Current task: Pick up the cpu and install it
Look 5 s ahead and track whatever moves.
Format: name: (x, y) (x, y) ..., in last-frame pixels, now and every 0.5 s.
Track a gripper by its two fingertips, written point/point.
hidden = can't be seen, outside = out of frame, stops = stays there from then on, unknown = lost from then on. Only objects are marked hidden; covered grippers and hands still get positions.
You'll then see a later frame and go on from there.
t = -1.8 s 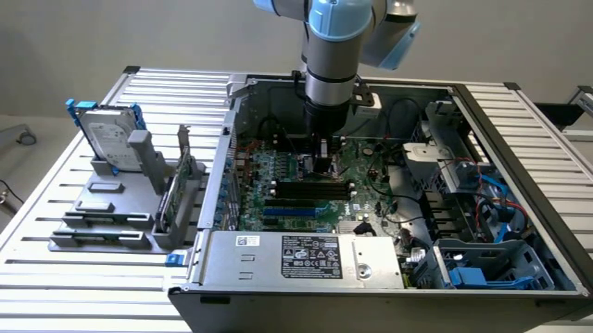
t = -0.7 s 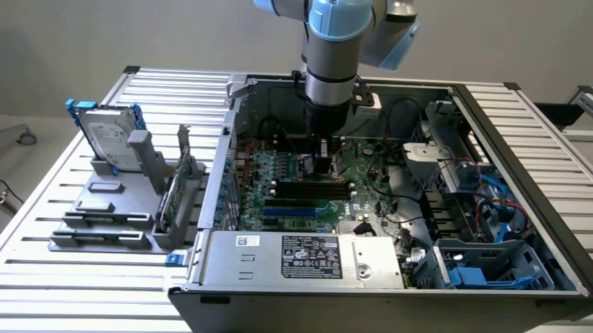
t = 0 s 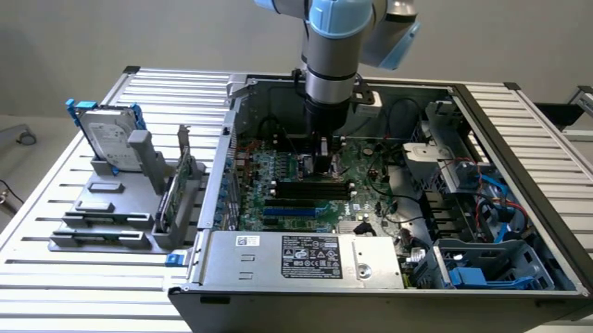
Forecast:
gripper: (318, 175)/(317, 155) (318, 171)/(317, 152) (319, 166)/(317, 150) (313, 161)/(313, 153) (303, 155)/(303, 155) (298, 153)/(298, 153) (298, 153)/(298, 153) (298, 153)/(298, 153) (299, 153)/(299, 153) (302, 150)/(302, 150) (310, 145)/(310, 144)

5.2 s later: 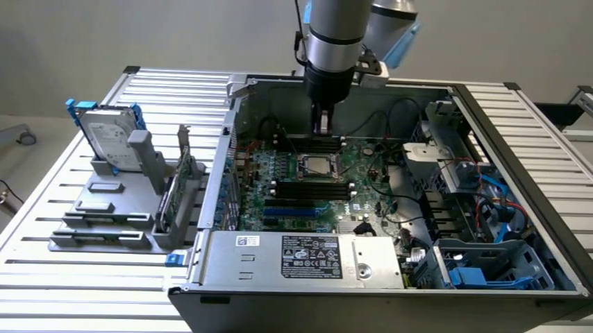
gripper: (315, 143)/(315, 143) (327, 143)/(327, 143) (339, 142)/(339, 142) (351, 141)/(351, 141) (363, 140)/(363, 139) (366, 140)/(366, 140) (369, 142)/(369, 142) (370, 145)/(370, 145) (369, 148)/(369, 148) (367, 151)/(367, 151) (364, 152)/(363, 152)

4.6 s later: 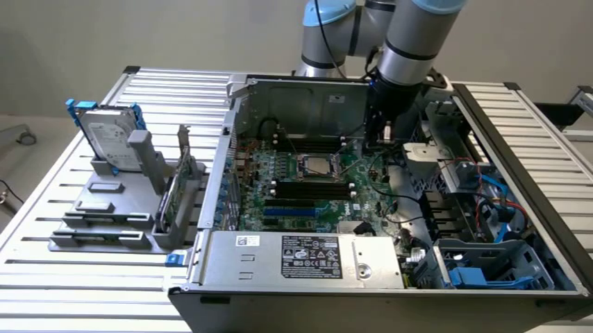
metal CPU socket lever: (348, 167) (346, 165) (344, 163) (342, 160) (338, 157) (335, 156) (332, 155) (330, 156) (327, 156) stops
gripper: (367, 151)/(366, 151) (363, 152)/(363, 152) (358, 153)/(358, 153) (354, 153)/(354, 153) (348, 154)/(348, 154) (343, 154)/(343, 154) (336, 155)/(336, 155) (330, 156)/(330, 156) (323, 156)/(323, 156) (320, 156)/(320, 156) (314, 157)/(314, 156)

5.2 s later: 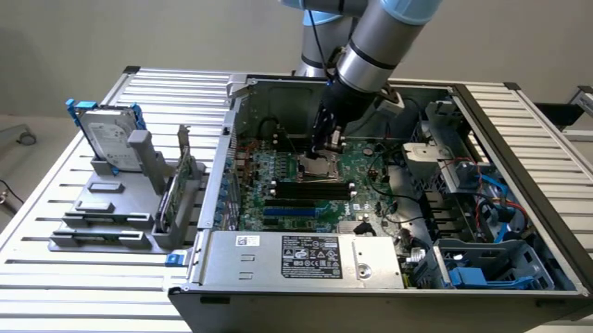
gripper: (311, 156)/(311, 156) (308, 154)/(308, 154) (304, 153)/(304, 153) (301, 153)/(301, 153) (299, 154)/(299, 154) (299, 155)/(299, 155) (299, 155)/(299, 155) (300, 156)/(300, 156) (300, 159)/(300, 159) stops

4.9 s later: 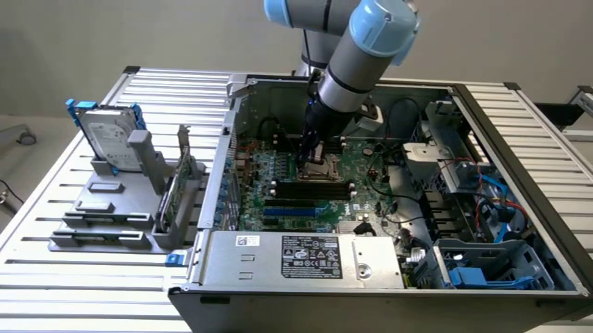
gripper: (300, 163)/(300, 163) (300, 163)/(300, 163) (299, 161)/(299, 161) (299, 160)/(299, 160) (296, 161)/(296, 161) (291, 160)/(292, 160) (287, 159)/(287, 158) (286, 153)/(286, 153) stops

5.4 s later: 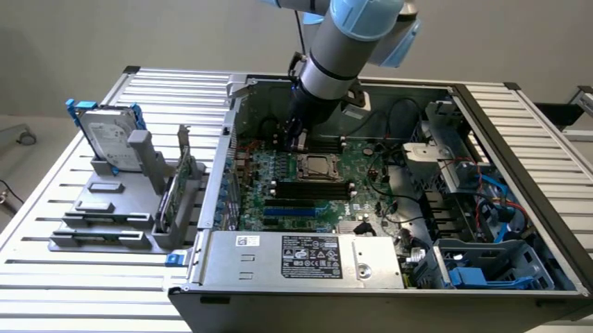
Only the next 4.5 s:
gripper: (286, 149)/(286, 149) (286, 148)/(286, 148) (286, 147)/(286, 147) (286, 146)/(286, 145) (286, 145)/(286, 144) (286, 143)/(286, 143) (286, 143)/(286, 142) (282, 143)/(282, 142) (271, 143)/(271, 143) (268, 143)/(268, 142)

